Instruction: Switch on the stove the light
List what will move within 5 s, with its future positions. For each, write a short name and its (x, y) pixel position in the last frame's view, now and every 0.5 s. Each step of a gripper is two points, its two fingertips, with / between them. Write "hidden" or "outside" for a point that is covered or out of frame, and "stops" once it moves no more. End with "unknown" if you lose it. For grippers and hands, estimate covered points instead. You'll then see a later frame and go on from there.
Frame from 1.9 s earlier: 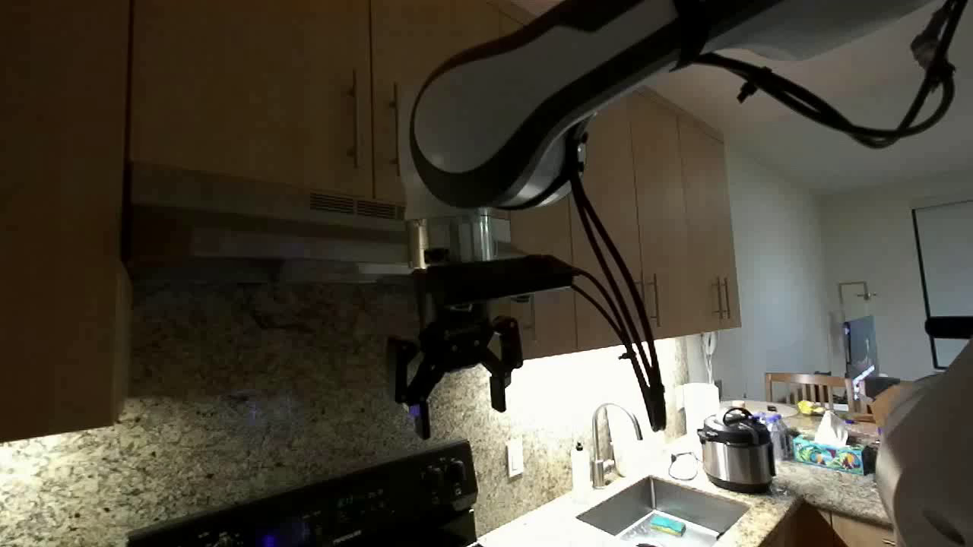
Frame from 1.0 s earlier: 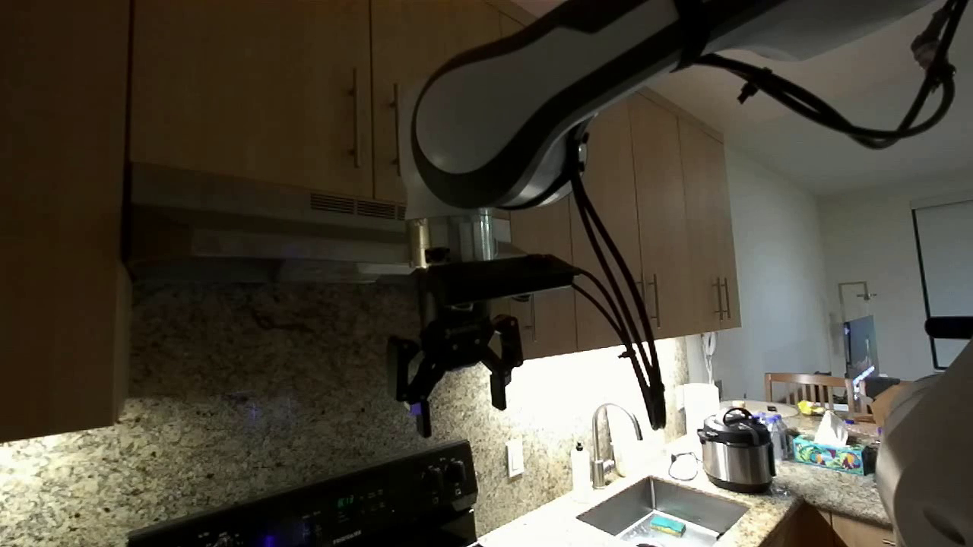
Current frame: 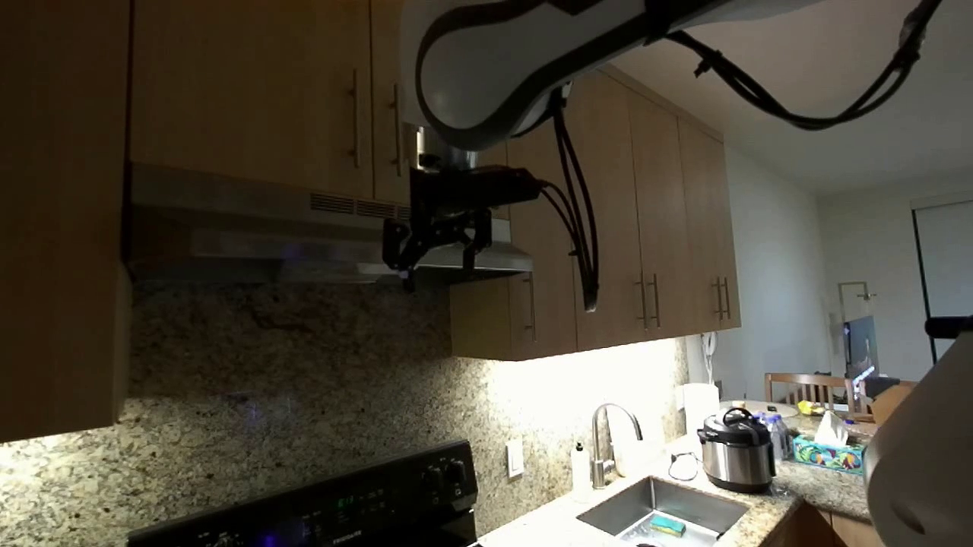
gripper: (466, 273)/(412, 288) (462, 270)/(408, 284) (475, 246)/(427, 257) (474, 234)/(432, 241) (466, 213)/(425, 217) (469, 209)/(430, 213) (476, 211)/(437, 214) (489, 220)/(450, 219) (478, 220)/(441, 217) stops

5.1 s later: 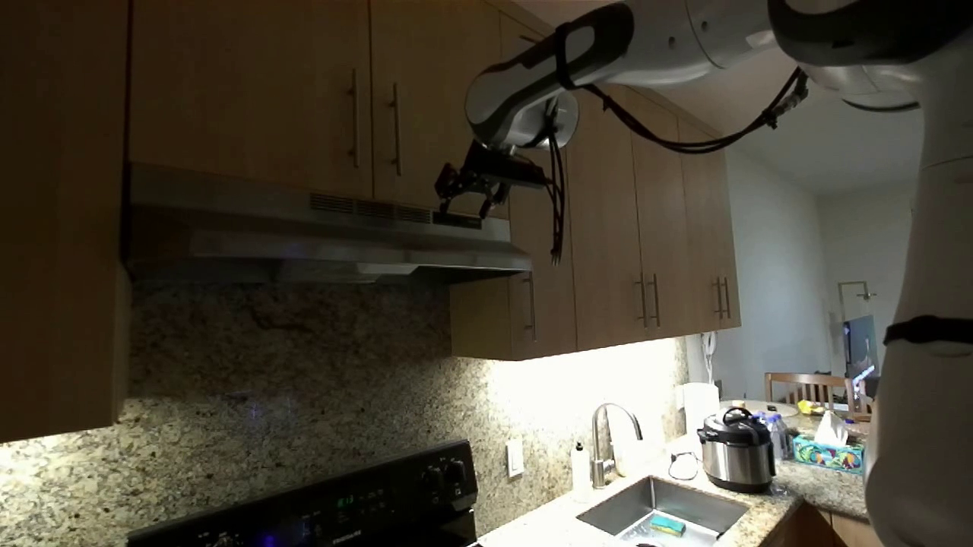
gripper: (481, 217)/(444, 212) (476, 222)/(440, 216) (463, 222)/(429, 212) (464, 220)/(432, 211) (463, 223)/(431, 215) (462, 223)/(430, 215) (461, 223)/(429, 216) (461, 223)/(429, 216) (461, 223)/(429, 215) (450, 222)/(418, 214) (450, 222)/(418, 214)

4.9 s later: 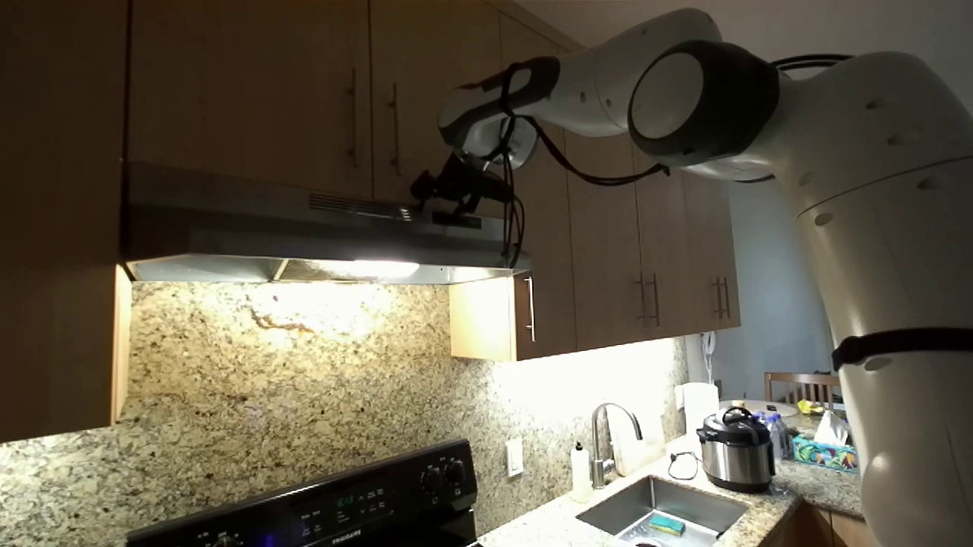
gripper: (450, 222)/(418, 214) (451, 213)/(418, 208) (447, 195)/(409, 191) (450, 199)/(410, 196) (476, 210)/(433, 205) (505, 237)/(458, 231) (532, 248)/(484, 245) (519, 255)/(471, 256) (502, 303)/(452, 307) (507, 347)/(456, 354) (521, 382)/(470, 390)

